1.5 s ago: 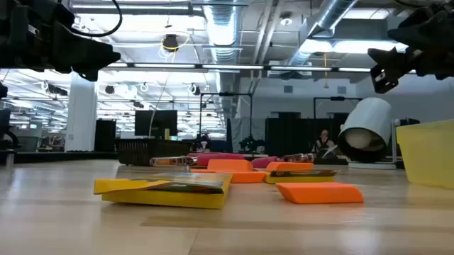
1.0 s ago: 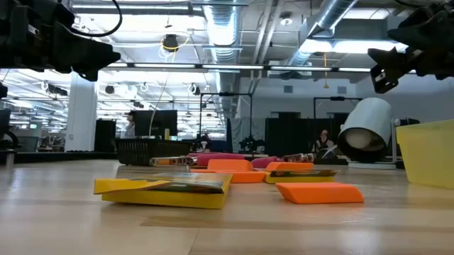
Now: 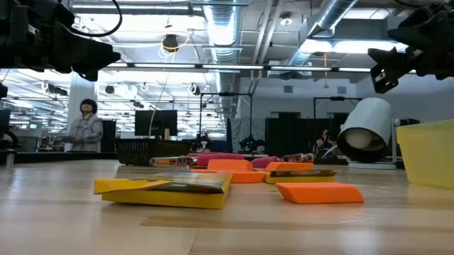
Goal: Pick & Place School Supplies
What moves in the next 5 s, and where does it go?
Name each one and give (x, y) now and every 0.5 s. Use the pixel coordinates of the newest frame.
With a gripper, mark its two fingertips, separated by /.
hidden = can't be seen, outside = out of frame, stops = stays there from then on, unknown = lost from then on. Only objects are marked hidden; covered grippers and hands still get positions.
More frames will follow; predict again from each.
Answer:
robot's left gripper: (120, 56)/(113, 51) (120, 56)/(113, 51) (120, 56)/(113, 51) (120, 54)/(113, 48) (120, 40)/(113, 33) (121, 40)/(115, 32) (137, 89)/(134, 84) (173, 92)/(172, 88) (203, 118)/(204, 116) (209, 124)/(212, 121) (198, 135)/(202, 131)
robot's right gripper: (386, 37)/(368, 53) (386, 37)/(368, 53) (386, 37)/(368, 53) (386, 38)/(367, 53) (381, 37)/(364, 52) (365, 44)/(354, 54) (355, 45)/(348, 55) (338, 52)/(334, 60) (308, 52)/(306, 58) (287, 42)/(286, 48) (286, 37)/(285, 43)

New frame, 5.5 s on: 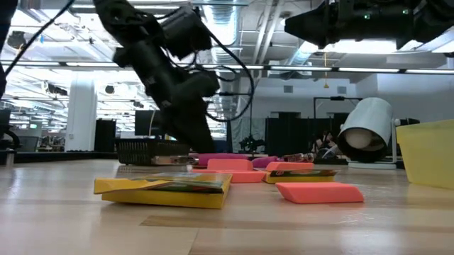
pink-handled scissors: (201, 160) (204, 159) (196, 141) (191, 87) (172, 119) (163, 135) (158, 147) (157, 156) stops
robot's left gripper: (209, 157)/(214, 154) (212, 165)/(216, 165) (223, 142)/(224, 142) (200, 80)/(201, 79) (179, 119)/(180, 119) (166, 139)/(167, 139) (164, 141)/(168, 141) (166, 132)/(174, 133) (189, 93)/(194, 90) (215, 121)/(214, 122) (250, 123)/(248, 125)
robot's right gripper: (285, 22)/(284, 28) (282, 18)/(281, 24) (282, 18)/(281, 23) (283, 10)/(282, 16) (284, 1)/(283, 8) (284, 1)/(283, 7) outside/(283, 7) (284, 0)/(283, 7) outside/(284, 1) outside outside

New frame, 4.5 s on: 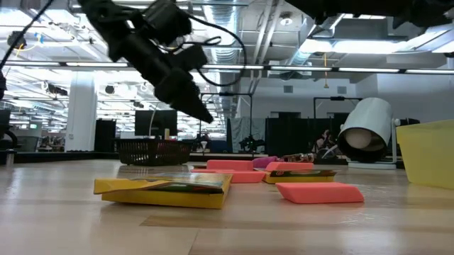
pink-handled scissors: (282, 161) (282, 161) (282, 161) (282, 161) (287, 160) (291, 156) (274, 103) (212, 103) (167, 128) (150, 129) (155, 147)
robot's left gripper: (215, 121)/(214, 122) (250, 123)/(248, 125) (255, 133)/(252, 136) (265, 154)/(259, 159) (265, 168)/(259, 173) (265, 167)/(264, 168) (260, 103)/(260, 103) (203, 105)/(203, 105) (153, 127)/(153, 128) (147, 130)/(148, 129) (150, 151)/(151, 151)

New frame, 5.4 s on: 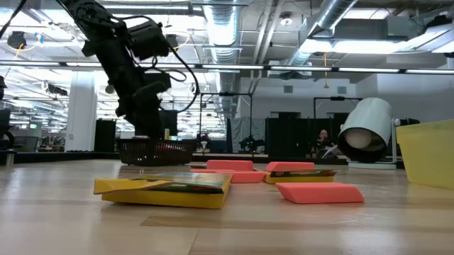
yellow Crayola crayon box: (298, 176) (298, 176) (298, 176) (298, 176) (298, 176) (298, 176) (298, 176) (298, 176) (297, 176) (292, 175) (282, 159)
pink eraser: (239, 177) (239, 177) (239, 177) (239, 177) (239, 177) (239, 177) (239, 177) (239, 177) (239, 177) (234, 177) (223, 178)
robot's left gripper: (155, 137)/(161, 136) (175, 92)/(181, 86) (196, 42)/(196, 30) (182, 41)/(183, 30) (149, 80)/(145, 71) (128, 55)/(117, 38) (129, 52)/(117, 35) stops
robot's right gripper: outside outside outside/(303, 1) (289, 11)/(276, 24) (272, 10)/(263, 28) (286, 149)/(284, 141) (307, 170)/(302, 159) (316, 177)/(311, 166) (311, 176)/(308, 166) (307, 177)/(307, 176) (288, 155)/(288, 155)

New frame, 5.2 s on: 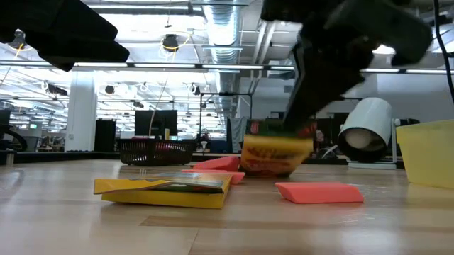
yellow Crayola crayon box: (277, 148) (298, 118) (354, 65) (424, 30) hidden hidden hidden hidden hidden hidden hidden
robot's left gripper: (127, 52)/(114, 34) (126, 53)/(112, 34) (125, 53)/(112, 34) (126, 51)/(112, 31) (126, 50)/(113, 30) (126, 50)/(113, 29) (126, 50)/(113, 29) (142, 89)/(134, 80) (147, 155)/(140, 157) (140, 145)/(120, 149) (171, 162)/(152, 177)
robot's right gripper: (285, 127)/(285, 127) (302, 78)/(302, 78) (358, 18)/(358, 18) outside outside outside outside (381, 25)/(374, 35) (343, 23)/(338, 34) (325, 19)/(320, 32) (329, 16)/(322, 29)

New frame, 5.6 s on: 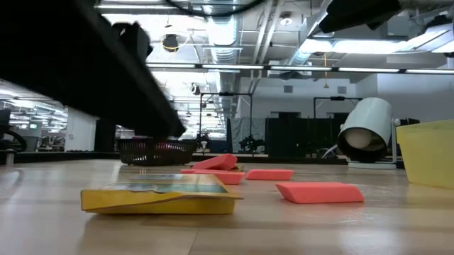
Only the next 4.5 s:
yellow Crayola crayon box: (162, 195) (177, 195) (186, 192) (190, 160) (230, 110) (292, 60) (352, 18) (401, 11) (415, 1) (419, 0)
robot's left gripper: (181, 132)/(166, 135) (192, 209)/(180, 249) (178, 214)/(175, 238) (178, 192)/(178, 192) (259, 104)/(259, 104) outside outside outside outside outside
robot's right gripper: (330, 17)/(323, 30) (329, 15)/(322, 28) (333, 14)/(324, 27) (333, 14)/(324, 27) outside outside outside outside outside outside

